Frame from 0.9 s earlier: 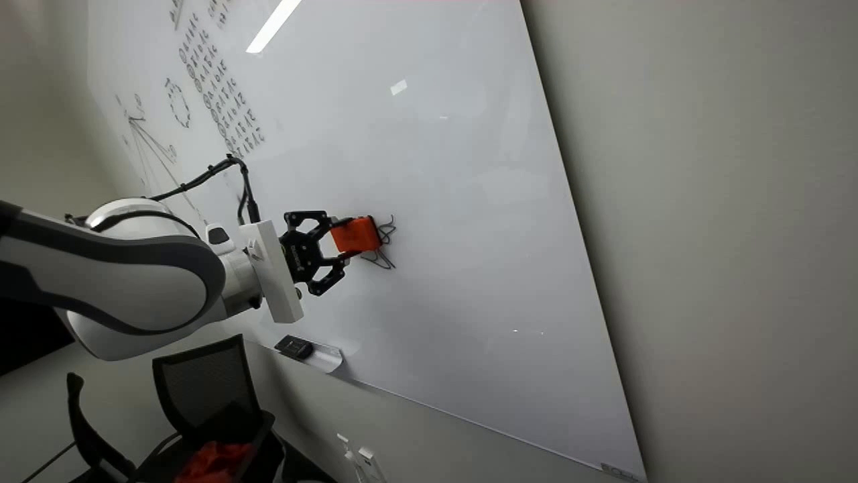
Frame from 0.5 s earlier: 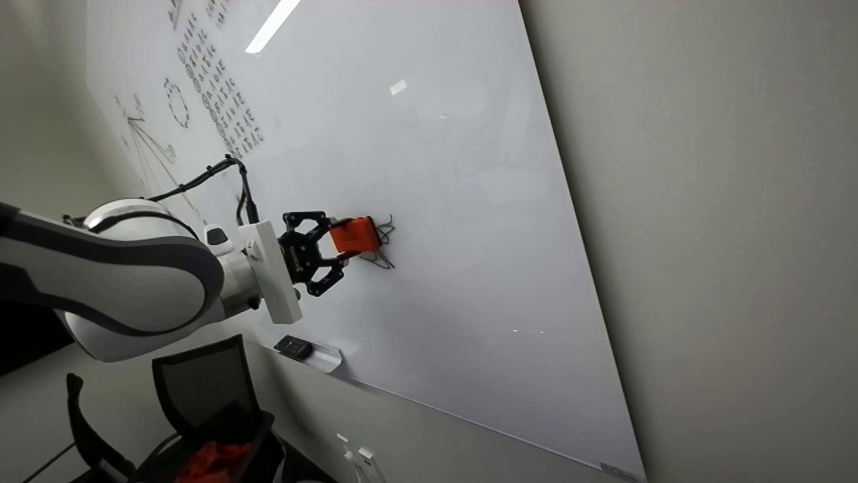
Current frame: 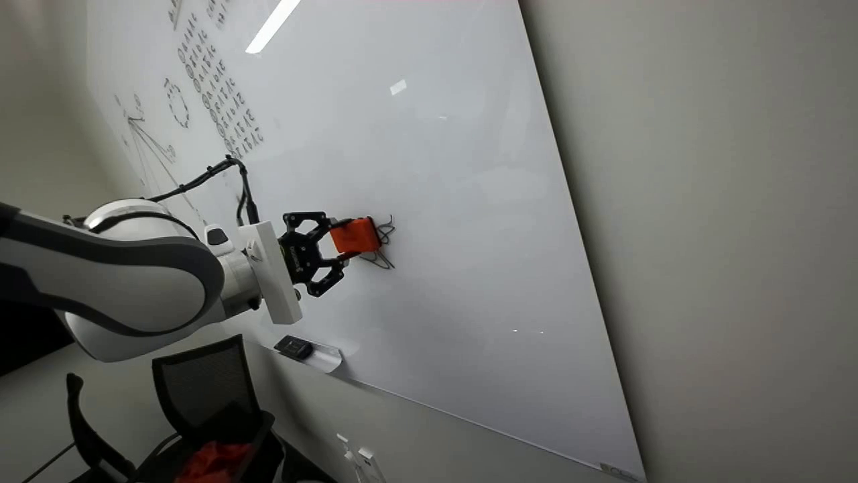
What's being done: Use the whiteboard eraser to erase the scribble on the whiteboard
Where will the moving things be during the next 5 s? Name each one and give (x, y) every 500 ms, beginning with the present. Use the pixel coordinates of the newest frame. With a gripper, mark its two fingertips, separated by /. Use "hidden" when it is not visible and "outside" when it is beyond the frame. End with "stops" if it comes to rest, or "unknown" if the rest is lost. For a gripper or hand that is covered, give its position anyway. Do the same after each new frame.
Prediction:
orange whiteboard eraser: (355, 236) (359, 249) (360, 247) (370, 264) (382, 288) (379, 271) (370, 263) (356, 264) (341, 264) (327, 290) (303, 318)
gripper: (349, 225)/(357, 252) (355, 234)/(361, 263) (350, 216)/(358, 245) (360, 233)/(363, 262) (380, 278)/(381, 307) (378, 271)/(379, 299) (366, 209)/(370, 239) (349, 133)/(358, 167) (341, 233)/(343, 262) (315, 292)/(315, 319) (309, 297)/(308, 324)

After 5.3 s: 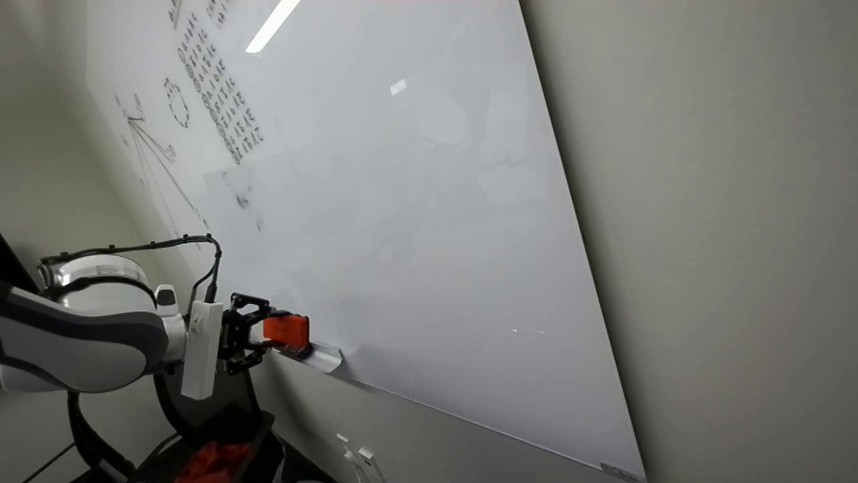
orange whiteboard eraser: (286, 331) (289, 341) (293, 352) (297, 349) (302, 345) (307, 346) (314, 349) stops
gripper: (286, 316)/(283, 342) (287, 334)/(281, 357) (295, 341)/(290, 362) (298, 336)/(293, 357) (305, 334)/(300, 355) (310, 336)/(305, 357) (316, 338)/(310, 358) (315, 344)/(307, 363) (312, 341)/(301, 364) (310, 332)/(296, 364) (288, 329)/(275, 363)

